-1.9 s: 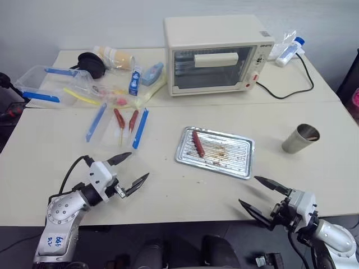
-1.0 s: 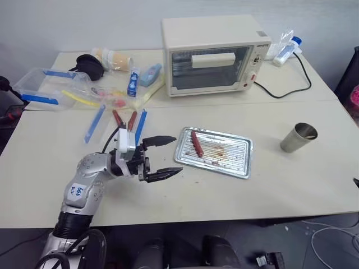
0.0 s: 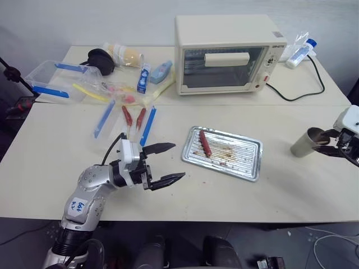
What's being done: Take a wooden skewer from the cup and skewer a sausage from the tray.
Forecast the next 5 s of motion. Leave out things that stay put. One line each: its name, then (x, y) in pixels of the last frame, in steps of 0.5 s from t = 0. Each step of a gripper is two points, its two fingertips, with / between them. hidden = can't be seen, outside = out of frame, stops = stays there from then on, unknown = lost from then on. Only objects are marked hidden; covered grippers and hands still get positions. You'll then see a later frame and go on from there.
wooden skewer: (311, 145) (315, 143) (308, 132) (244, 131) (210, 138) (207, 141) (169, 141) (109, 142) (112, 131) (115, 128) (135, 144)
left gripper: (176, 145)/(186, 173) (176, 143)/(186, 171) (178, 137)/(188, 165) (185, 125)/(196, 153) (199, 125)/(207, 150) (206, 137)/(208, 145) (169, 140)/(170, 143) (108, 140)/(110, 142) (112, 130)/(114, 132) (114, 127)/(116, 129) (135, 142)/(136, 145)
right gripper: (320, 133)/(312, 148) (329, 132)/(326, 139) (325, 122)/(324, 125) (266, 120)/(265, 124) (232, 127)/(232, 131) (228, 130)/(228, 133) (251, 146)/(247, 162) (277, 156)/(266, 175) (198, 125)/(186, 143) (194, 133)/(186, 147) (198, 142)/(193, 154)

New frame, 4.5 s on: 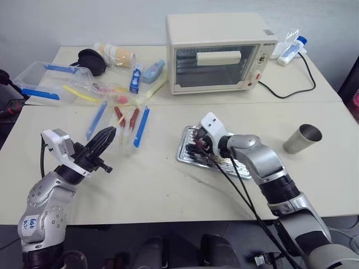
wooden skewer: (115, 128) (135, 144) (156, 160) (165, 166) stops
red sausage: (199, 143) (205, 150) (212, 156) (215, 159) (214, 161) (214, 161) (216, 159) (216, 158) (216, 159) stops
left gripper: (114, 127)/(116, 129) (135, 142)/(136, 145) (156, 158)/(157, 161) (165, 163)/(166, 167) stops
right gripper: (194, 133)/(186, 147) (198, 142)/(193, 154) (203, 151)/(201, 160) (205, 154)/(204, 164) (203, 157)/(203, 166) (203, 157)/(203, 166) (205, 155)/(204, 164) (205, 154)/(205, 164) (206, 156)/(205, 165) stops

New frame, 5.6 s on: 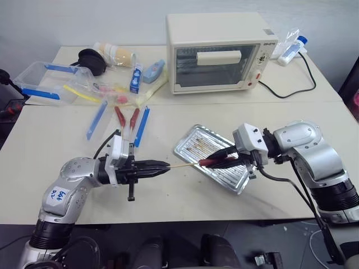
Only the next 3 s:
wooden skewer: (169, 167) (169, 168) (168, 168) (170, 169) (173, 168) (178, 165) (182, 164)
left gripper: (170, 165)/(171, 169) (170, 165)/(171, 169) (169, 166)/(169, 170) (170, 166)/(170, 170) (174, 165)/(174, 169) (178, 163)/(178, 167) (182, 161)/(182, 165)
right gripper: (206, 158)/(206, 167) (206, 157)/(206, 166) (208, 157)/(207, 166) (207, 157)/(207, 166) (203, 159)/(203, 168) (198, 158)/(199, 167) (195, 156)/(198, 169)

